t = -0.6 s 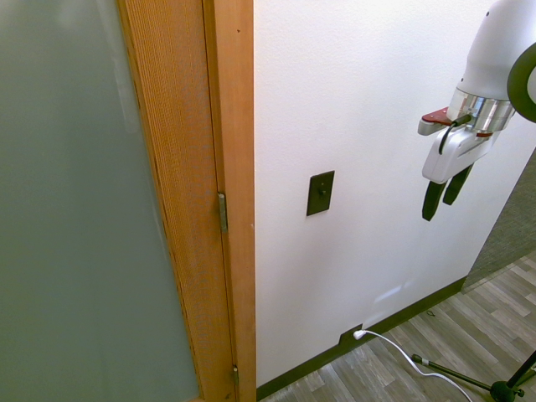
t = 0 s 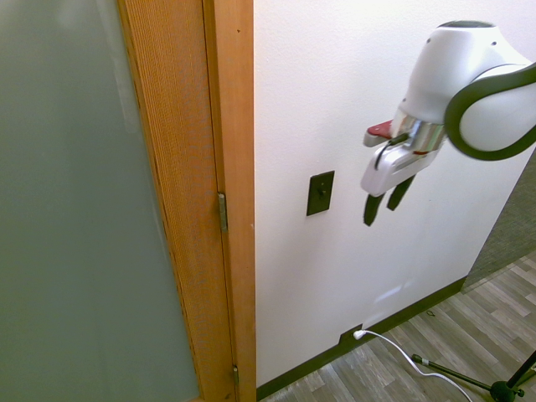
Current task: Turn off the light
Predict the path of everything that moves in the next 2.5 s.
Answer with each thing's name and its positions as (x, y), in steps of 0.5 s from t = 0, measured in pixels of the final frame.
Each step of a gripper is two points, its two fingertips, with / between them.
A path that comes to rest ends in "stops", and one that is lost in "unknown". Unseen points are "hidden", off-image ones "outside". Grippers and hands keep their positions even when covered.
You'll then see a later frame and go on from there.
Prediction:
robot gripper: (368, 224)/(391, 209) (345, 214)/(370, 201) (323, 203)/(349, 193) (320, 196)/(338, 191) (322, 195)/(327, 194) (321, 199)/(326, 198)

